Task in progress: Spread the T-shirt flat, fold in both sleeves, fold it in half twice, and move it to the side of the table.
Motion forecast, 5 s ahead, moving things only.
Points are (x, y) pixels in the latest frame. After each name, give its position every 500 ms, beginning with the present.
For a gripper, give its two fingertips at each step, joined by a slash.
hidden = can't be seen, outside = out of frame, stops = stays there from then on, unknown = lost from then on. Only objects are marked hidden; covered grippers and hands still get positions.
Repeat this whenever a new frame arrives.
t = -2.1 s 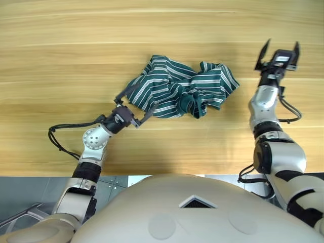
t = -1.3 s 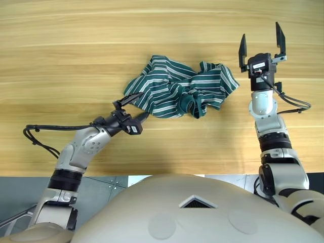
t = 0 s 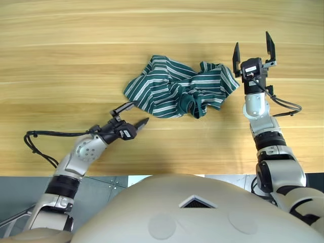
green striped T-shirt: (180, 89) (180, 89) (180, 88) (180, 88) (178, 88) (175, 88) (170, 88) (166, 88) (163, 88) (152, 84) (139, 55)
left gripper: (138, 101)/(149, 117) (142, 91)/(149, 107) (146, 94)/(148, 101) (142, 94)/(143, 97) (124, 81)/(127, 83) (111, 71)/(114, 73) (104, 70)/(108, 71) (98, 71)/(102, 73) (93, 74)/(96, 75) (76, 75)/(80, 76) (38, 14)/(44, 15)
right gripper: (237, 42)/(267, 31) (235, 42)/(264, 30) (232, 45)/(260, 34) (236, 43)/(266, 30) (214, 90)/(234, 73) (200, 118)/(211, 99) (204, 112)/(212, 92) (206, 107)/(211, 95) (207, 103)/(209, 101) (226, 54)/(228, 50) (213, 0)/(216, 0)

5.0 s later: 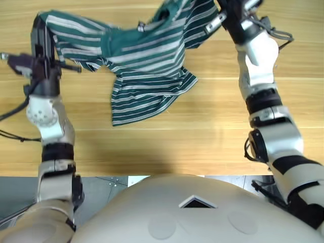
green striped T-shirt: (139, 55) hidden (166, 40) (169, 65) (170, 64) (170, 64) (170, 64) (170, 64) (170, 64) (170, 64) (168, 57)
left gripper: (38, 14)/(44, 15) outside (109, 68)/(112, 70) (110, 94)/(118, 100) (114, 92)/(124, 103) (125, 89)/(133, 103) (135, 84)/(142, 101) (134, 83)/(143, 100) (125, 80)/(136, 94) (134, 65)/(139, 78) (132, 51)/(135, 64)
right gripper: (213, 0)/(216, 0) outside (227, 63)/(230, 62) (221, 106)/(226, 98) (216, 104)/(224, 93) (208, 101)/(215, 90) (201, 98)/(208, 87) (200, 94)/(206, 84) (201, 84)/(206, 73) (202, 67)/(205, 55) (200, 55)/(204, 42)

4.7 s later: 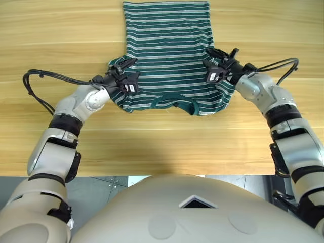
green striped T-shirt: (170, 63) (167, 53) (168, 49) (169, 46) (169, 47) (169, 46) (169, 46) (170, 58) (171, 66) stops
left gripper: (137, 59)/(140, 72) (129, 46)/(132, 59) (117, 29)/(129, 43) (92, 21)/(112, 32) (81, 25)/(102, 34) (91, 27)/(110, 36) (101, 26)/(119, 36) (100, 22)/(118, 33) (132, 53)/(140, 66) (157, 70)/(158, 83) (156, 61)/(158, 75)
right gripper: (202, 60)/(205, 48) (198, 51)/(202, 39) (188, 79)/(191, 67) (171, 94)/(173, 84) (159, 89)/(160, 80) (159, 85)/(159, 77) (162, 84)/(161, 77) (164, 101)/(163, 96) (163, 87)/(165, 76) (158, 80)/(161, 67) (154, 92)/(156, 83)

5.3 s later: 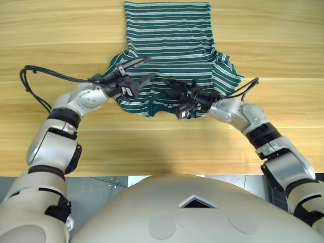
green striped T-shirt: (171, 65) (170, 65) (163, 84) (160, 82) (160, 82) (160, 82) (161, 80) (163, 76) (166, 74) (169, 74) (170, 75)
left gripper: (150, 58)/(156, 74) (148, 83)/(151, 95) (145, 112)/(150, 124) (117, 95)/(127, 107) (97, 89)/(109, 101) (91, 100)/(99, 109) (67, 97)/(76, 107) (53, 86)/(65, 96) (52, 86)/(63, 96) (60, 93)/(70, 102) (71, 100)/(80, 109)
right gripper: (163, 90)/(165, 80) (216, 56)/(225, 42) (208, 59)/(214, 47) (183, 59)/(186, 46) (181, 49)/(184, 36) (194, 45)/(198, 33) (191, 51)/(196, 39) (195, 57)/(200, 46) (204, 52)/(209, 41) (216, 61)/(221, 51) (228, 88)/(234, 79)

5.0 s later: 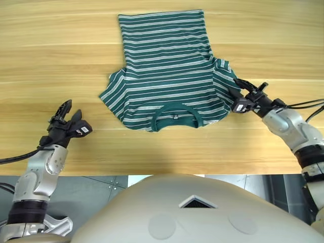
left gripper: (71, 100)/(80, 109) (83, 98)/(90, 108) (97, 85)/(101, 97) (106, 86)/(107, 97) (107, 92)/(107, 96) (111, 90)/(111, 93) (123, 85)/(124, 88) (138, 86)/(139, 90) (146, 89)/(149, 96) (135, 80)/(144, 96) (94, 47)/(117, 65)
right gripper: (228, 88)/(234, 79) (242, 63)/(253, 53) (246, 37)/(262, 24) (241, 42)/(256, 30) (240, 43)/(254, 31) (237, 45)/(251, 34) (232, 50)/(245, 39) (226, 54)/(237, 44) (232, 52)/(244, 41) (253, 48)/(267, 36) (254, 54)/(268, 43)

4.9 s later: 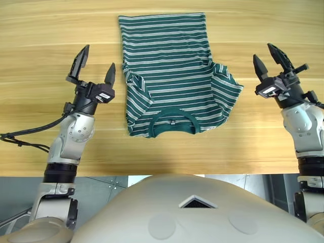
left gripper: (89, 45)/(114, 63) (114, 55)/(129, 72) (130, 56)/(141, 73) (136, 56)/(149, 76) (130, 43)/(148, 66) (133, 48)/(150, 69) (135, 49)/(151, 71) (133, 51)/(150, 72) (129, 52)/(145, 72) (132, 54)/(147, 74) (135, 56)/(150, 77)
right gripper: (255, 54)/(268, 43) (254, 54)/(267, 43) (249, 53)/(262, 43) (246, 100)/(252, 91) (241, 90)/(246, 82) (238, 90)/(241, 78) (242, 79)/(245, 74) (246, 84)/(250, 75) (229, 99)/(232, 85) (236, 91)/(240, 77) (236, 90)/(240, 78)

